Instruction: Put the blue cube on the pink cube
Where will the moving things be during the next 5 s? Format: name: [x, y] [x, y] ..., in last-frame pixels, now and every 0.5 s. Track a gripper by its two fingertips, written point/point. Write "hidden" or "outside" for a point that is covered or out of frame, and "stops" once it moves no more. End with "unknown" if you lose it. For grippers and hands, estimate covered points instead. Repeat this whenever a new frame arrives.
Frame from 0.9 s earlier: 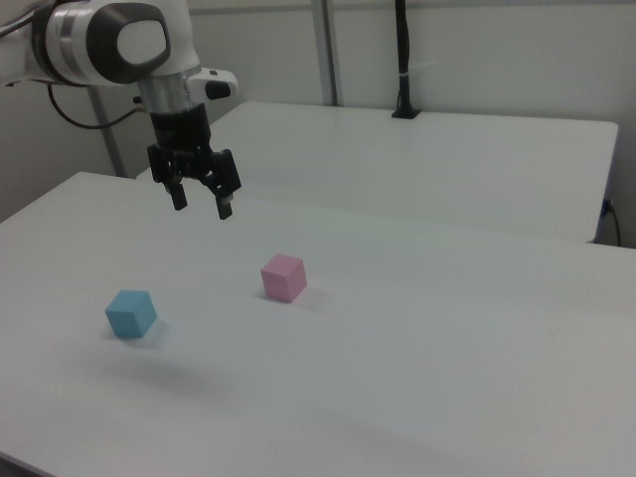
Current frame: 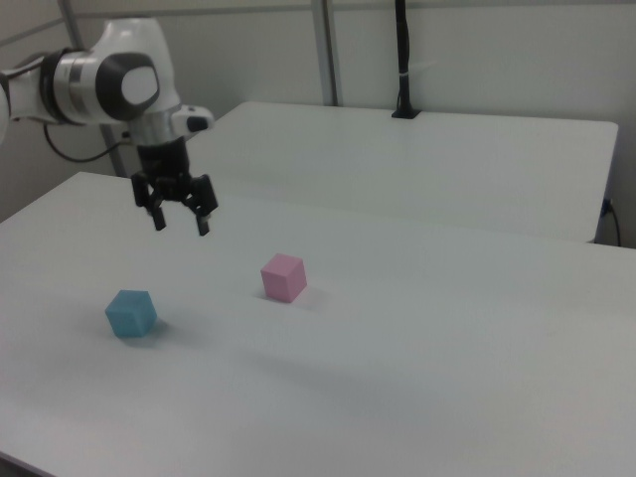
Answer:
blue cube: [131, 314] [131, 314] [130, 315] [128, 316] [129, 318] [129, 319] [136, 310] [161, 276] [185, 241] [218, 237] [255, 245]
gripper: [205, 234]/[165, 229] [133, 282]/[92, 284] [150, 305]/[111, 307] [155, 288]/[115, 291] [155, 298]/[114, 301] [152, 309]/[114, 312] [143, 317]/[107, 319] [150, 308]/[125, 309] [196, 235]/[171, 233] [261, 247]/[237, 245] [280, 252]/[255, 250]

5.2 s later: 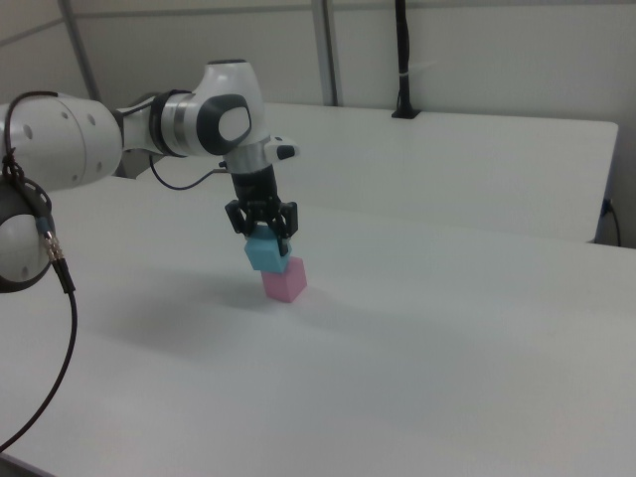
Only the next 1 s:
gripper: [285, 255]/[260, 253] [291, 256]/[265, 254] [301, 240]/[266, 235]

